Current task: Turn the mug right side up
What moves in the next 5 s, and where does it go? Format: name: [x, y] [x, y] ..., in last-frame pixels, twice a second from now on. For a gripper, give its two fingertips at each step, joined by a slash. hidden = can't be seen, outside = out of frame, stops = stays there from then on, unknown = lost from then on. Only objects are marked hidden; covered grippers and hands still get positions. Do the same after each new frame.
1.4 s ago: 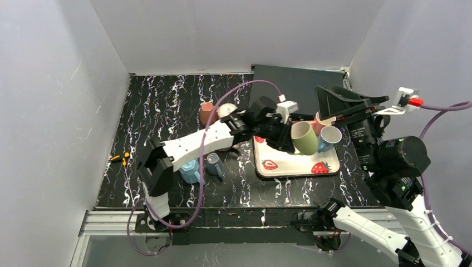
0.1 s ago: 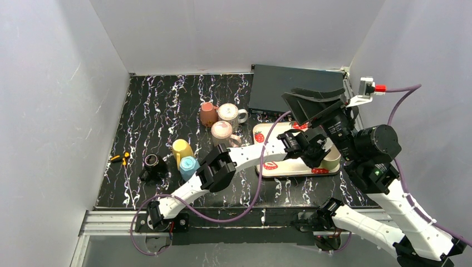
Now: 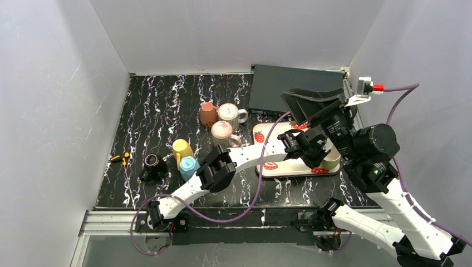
robot's left gripper: [316, 164]/[318, 166] [317, 159]/[321, 164] [317, 157]/[325, 167] [311, 152]/[322, 165] [287, 163]/[294, 170] [261, 172]/[266, 176] [251, 164]/[256, 167] [246, 163]/[251, 165] [246, 162]/[251, 165] stops
robot's right gripper: [282, 92]/[290, 87] [281, 92]/[288, 88] [278, 92]/[286, 88] [269, 91]/[278, 89] [275, 60]/[288, 66] [295, 119]/[302, 122] [300, 157]/[302, 158] [304, 158]/[304, 158] [311, 159]/[312, 159] [315, 157]/[316, 157] [312, 162]/[316, 163]

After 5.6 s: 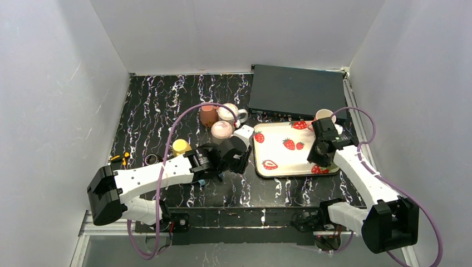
robot's left gripper: [242, 160]/[247, 162] [242, 159]/[247, 162] [241, 159]/[246, 161] [240, 158]/[245, 161] [239, 158]/[244, 160] [236, 154]/[243, 157] [235, 154]/[242, 157] [235, 155]/[242, 158] [234, 154]/[240, 157] [234, 154]/[240, 157] [230, 154]/[238, 157]
robot's right gripper: [312, 161]/[316, 163] [317, 163]/[323, 165] [322, 165]/[326, 167] [325, 166]/[328, 167] [323, 158]/[335, 164] [329, 145]/[337, 148] [330, 143]/[331, 144] [331, 142]/[331, 142] [330, 144]/[337, 147] [330, 130]/[338, 134] [319, 119]/[326, 122]

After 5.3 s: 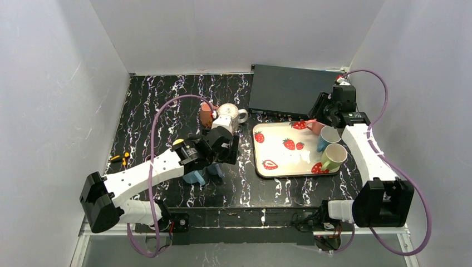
large pale pink mug: hidden hidden hidden hidden hidden [221, 135] [221, 135] hidden [238, 87] [257, 77] [260, 68]
robot's left gripper: [216, 150]/[235, 154] [226, 140]/[246, 137] [221, 144]/[238, 136] [216, 143]/[224, 138] [215, 137]/[220, 134] [215, 137]/[221, 134] [215, 136]/[218, 134] [201, 119]/[205, 118] [234, 99]/[238, 99] [249, 89]/[252, 89] [249, 87]/[251, 87]
robot's right gripper: [309, 113]/[317, 117] [297, 121]/[305, 125] [302, 128]/[309, 131] [302, 126]/[310, 130] [302, 126]/[309, 130] [302, 127]/[308, 130] [301, 126]/[307, 129] [285, 117]/[294, 122] [249, 112]/[253, 113] [256, 103]/[255, 103] [257, 91]/[254, 90]

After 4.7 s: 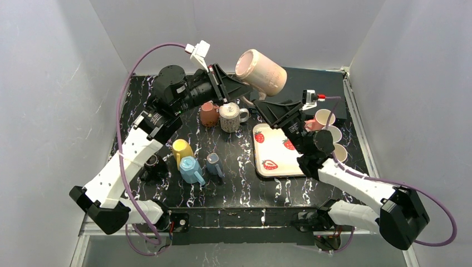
large pale pink mug: [261, 72] [258, 64] [256, 64] [268, 71] [280, 101] hidden hidden [296, 139] hidden [299, 131] [299, 130]
robot's left gripper: [249, 87]/[252, 87] [246, 84]/[248, 84] [243, 84]/[246, 84] [211, 96]/[228, 98] [208, 102]/[227, 104] [205, 107]/[224, 109] [199, 110]/[220, 111] [199, 112]/[220, 112] [198, 114]/[220, 113] stops
robot's right gripper: [255, 100]/[253, 99] [253, 86]/[249, 83] [249, 87]/[247, 86] [263, 87]/[265, 87] [280, 113]/[284, 114] [281, 126]/[284, 128] [291, 134]/[293, 136] [297, 139]/[299, 141] [297, 135]/[299, 138] [288, 125]/[295, 132] [282, 119]/[289, 127]

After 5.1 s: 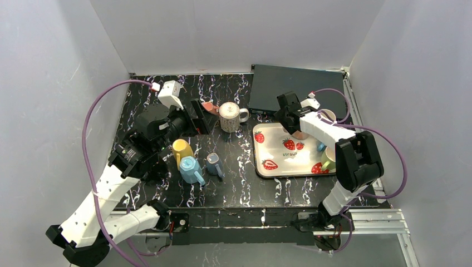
robot's left gripper: [196, 117]/[218, 116] [196, 118]/[218, 116] [196, 120]/[218, 118] [197, 121]/[219, 119] [197, 123]/[219, 120] [196, 124]/[218, 122] [196, 124]/[218, 122] [196, 125]/[218, 123] [196, 126]/[218, 124] [196, 126]/[218, 124] [190, 137]/[213, 134]
robot's right gripper: [281, 117]/[288, 127] [279, 118]/[290, 130] [292, 125]/[299, 130] [291, 118]/[301, 119] [296, 117]/[296, 117] [297, 115]/[297, 115] [299, 114]/[299, 114] [299, 113]/[299, 113] [299, 112]/[299, 112] [295, 110]/[302, 115] [295, 101]/[306, 107]

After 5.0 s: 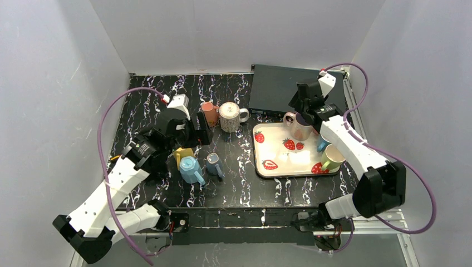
small grey-blue mug: [214, 164] [214, 164] [214, 164] hidden hidden [209, 163] [209, 162] hidden [234, 92] [244, 87] [246, 88]
robot's left gripper: [191, 136]/[213, 133] [199, 164]/[216, 160] [206, 172]/[220, 166] [209, 169]/[214, 167] [209, 167]/[211, 166] [205, 166]/[211, 164] [206, 164]/[209, 164] [218, 137]/[220, 137] [233, 99]/[235, 99] [240, 97]/[242, 97] [243, 100]/[244, 100]
robot's right gripper: [295, 101]/[306, 107] [283, 116]/[294, 120] [279, 122]/[290, 126] [278, 123]/[288, 127] [277, 123]/[288, 127] [277, 123]/[287, 128] [277, 123]/[287, 128] [261, 121]/[269, 127] [255, 111]/[251, 115] [250, 105]/[242, 108] [246, 102]/[243, 103]

